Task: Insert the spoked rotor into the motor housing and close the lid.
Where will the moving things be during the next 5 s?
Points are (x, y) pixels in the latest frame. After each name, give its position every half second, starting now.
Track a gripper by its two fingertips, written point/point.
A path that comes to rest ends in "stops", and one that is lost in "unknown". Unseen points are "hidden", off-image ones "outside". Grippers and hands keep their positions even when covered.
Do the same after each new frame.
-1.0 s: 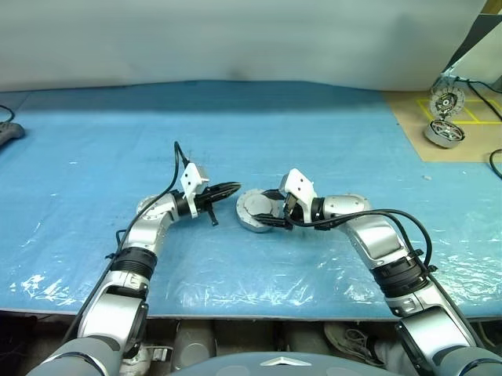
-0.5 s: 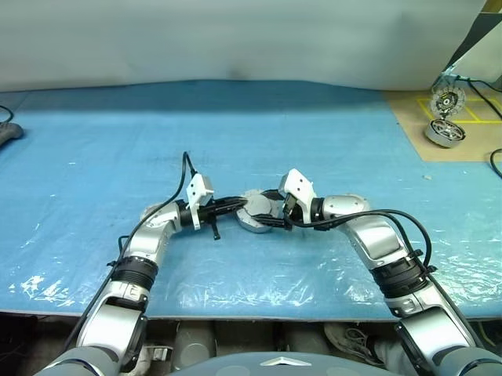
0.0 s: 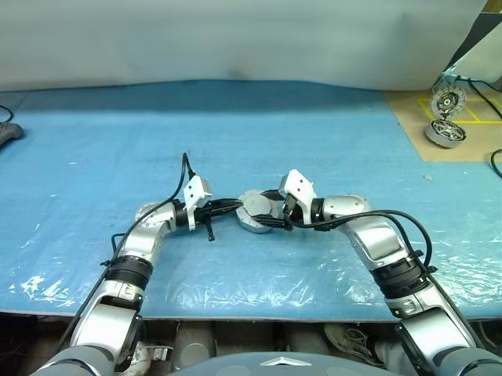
round silver motor housing with lid: (257, 210) (262, 211) (264, 211) (264, 211) (262, 209) (259, 204) (256, 199) (250, 178) (248, 174) (247, 176) (246, 178)
left gripper: (242, 202)/(241, 205) (246, 204)/(245, 207) (248, 203)/(246, 206) (249, 202)/(247, 205) (246, 195)/(243, 199) (236, 180)/(234, 184) (226, 165)/(224, 168) (223, 170)/(221, 178) (232, 169)/(229, 180) (243, 167)/(238, 179) (253, 164)/(246, 178)
right gripper: (252, 217)/(261, 193) (258, 212)/(271, 185) (281, 209)/(289, 200) (280, 209)/(285, 215) (267, 207)/(272, 215) (270, 201)/(274, 210) (272, 195)/(276, 205) (268, 174)/(271, 186) (265, 169)/(269, 183) stops

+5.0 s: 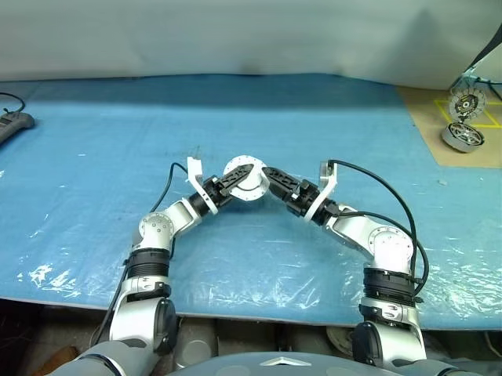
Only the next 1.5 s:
round silver motor housing with lid: (246, 178) (226, 170) (204, 167) (182, 164)
left gripper: (253, 164)/(246, 178) (214, 155)/(217, 163) (170, 152)/(184, 153) (126, 148)/(151, 143)
right gripper: (262, 168)/(267, 183) (266, 171)/(274, 180) (272, 171)/(285, 175) (278, 172)/(296, 171)

